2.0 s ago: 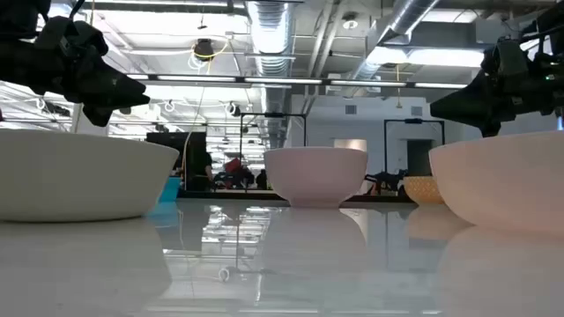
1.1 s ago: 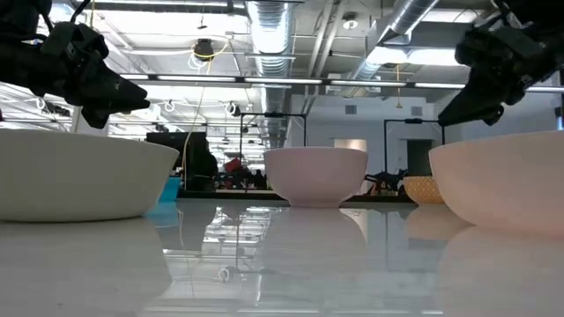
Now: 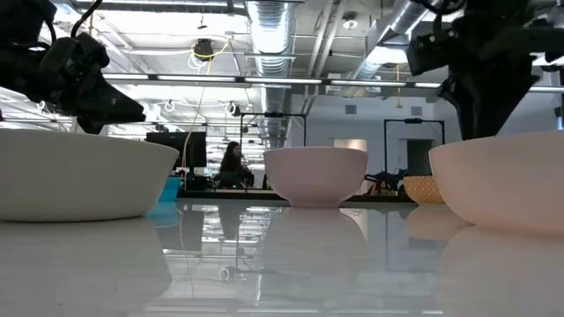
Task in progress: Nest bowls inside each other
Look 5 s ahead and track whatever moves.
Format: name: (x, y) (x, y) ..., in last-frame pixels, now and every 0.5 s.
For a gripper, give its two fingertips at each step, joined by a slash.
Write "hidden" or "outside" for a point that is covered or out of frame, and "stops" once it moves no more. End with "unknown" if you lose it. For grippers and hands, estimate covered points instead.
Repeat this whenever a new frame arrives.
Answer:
peach bowl: (522, 182) (523, 181) (464, 97) (397, 118) (331, 139) (315, 153) (316, 165) stops
robot's right gripper: (486, 151)/(472, 151) (485, 179)/(481, 178) (426, 117)/(426, 117) (353, 95)/(354, 96) (343, 140)/(344, 140) (338, 151)/(340, 152) (330, 144)/(338, 147) (309, 123)/(316, 123) (317, 137)/(317, 137) (320, 146)/(321, 146) (345, 120)/(346, 120)

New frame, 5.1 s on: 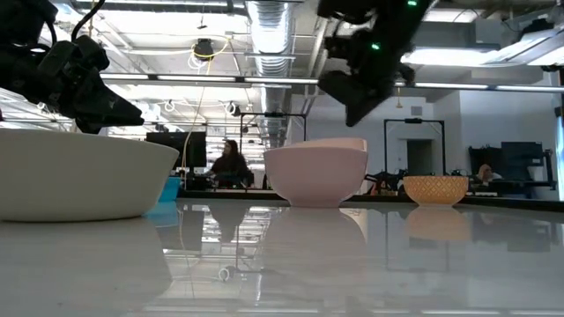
beige bowl: (70, 175) (70, 175) (70, 175) (70, 175) (70, 175) (70, 175) (70, 175) (70, 175) (70, 175) (81, 157) (153, 81)
robot's right gripper: (353, 125)/(353, 125) (363, 137)/(363, 137) (351, 137)/(351, 137) (349, 146)/(349, 146) (350, 153)/(351, 153) (273, 70)/(274, 70) (177, 12)/(179, 18) (114, 98)/(113, 93) (126, 153)/(122, 142) (135, 156)/(134, 155) (193, 27)/(192, 27)

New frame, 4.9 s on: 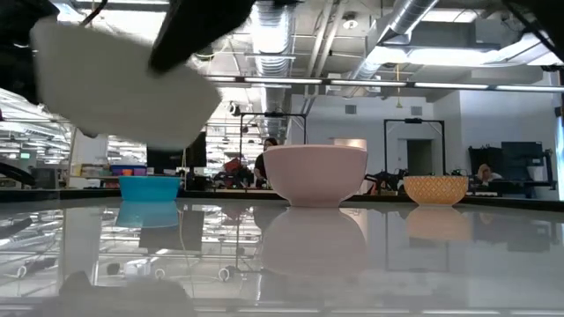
beige bowl: (123, 86) (271, 62) (285, 85) (299, 107) (314, 130) (317, 137) (320, 144) (316, 150) stops
robot's right gripper: (166, 63)/(165, 63) (286, 40)/(286, 40) (314, 66)/(313, 66) (316, 104)/(316, 104) (312, 120)/(312, 119) (317, 129)/(317, 129) (320, 131)/(320, 131) (316, 131)/(316, 130) (314, 110)/(315, 110) (317, 112)/(319, 109) (319, 125)/(319, 125)

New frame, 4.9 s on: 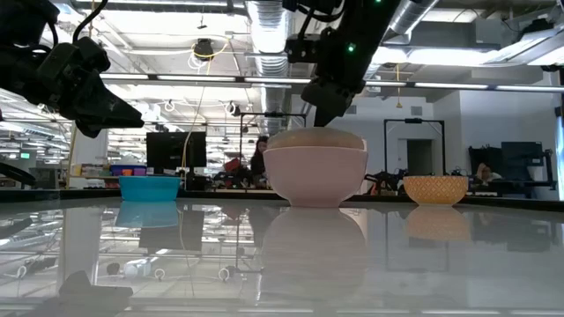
orange patterned bowl: (435, 190) (435, 190) (435, 190) (435, 190) (435, 190) (435, 190) (435, 186) (435, 183) (397, 167) (350, 147) (313, 133)
robot's right gripper: (319, 126)/(320, 125) (319, 125)/(320, 124) (319, 127)/(319, 127) (321, 122)/(321, 122) (380, 108)/(381, 108) (418, 153)/(425, 153) (416, 188)/(429, 185) (425, 190)/(426, 190) (403, 144)/(404, 144) (316, 100)/(317, 100) (303, 137)/(304, 137)

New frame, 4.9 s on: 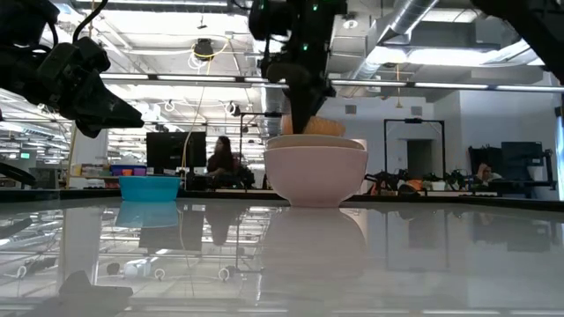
robot's right gripper: (303, 133)/(304, 133) (304, 142)/(305, 142) (308, 154)/(309, 154) (301, 153)/(304, 153) (313, 154)/(320, 153) (329, 155)/(334, 153) (328, 140)/(332, 137) (277, 109)/(285, 111) (173, 114)/(182, 114) (159, 155)/(168, 152) (156, 176)/(164, 172)

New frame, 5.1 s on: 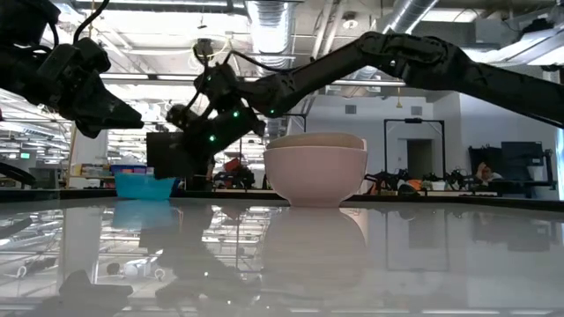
blue plastic bowl: (144, 186) (144, 187) (143, 187) (143, 188) (143, 188) (142, 188) (140, 188) (188, 178) (249, 165) (303, 171) (310, 192)
robot's left gripper: (140, 127)/(138, 123) (140, 127)/(138, 122) (140, 127)/(138, 122) (148, 114)/(149, 106) (143, 136)/(145, 137) (151, 172)/(154, 174) (145, 185)/(145, 185) (146, 180)/(146, 180) (201, 118)/(201, 118) (271, 173)/(271, 173) (272, 194)/(264, 196)
robot's right gripper: (154, 175)/(163, 170) (150, 176)/(157, 170) (163, 168)/(171, 162) (202, 138)/(208, 135) (265, 100)/(268, 101) (302, 82)/(304, 84) (304, 80)/(306, 83) (341, 85)/(341, 88) (409, 69)/(408, 77) (449, 54)/(444, 65) (451, 73)/(444, 82)

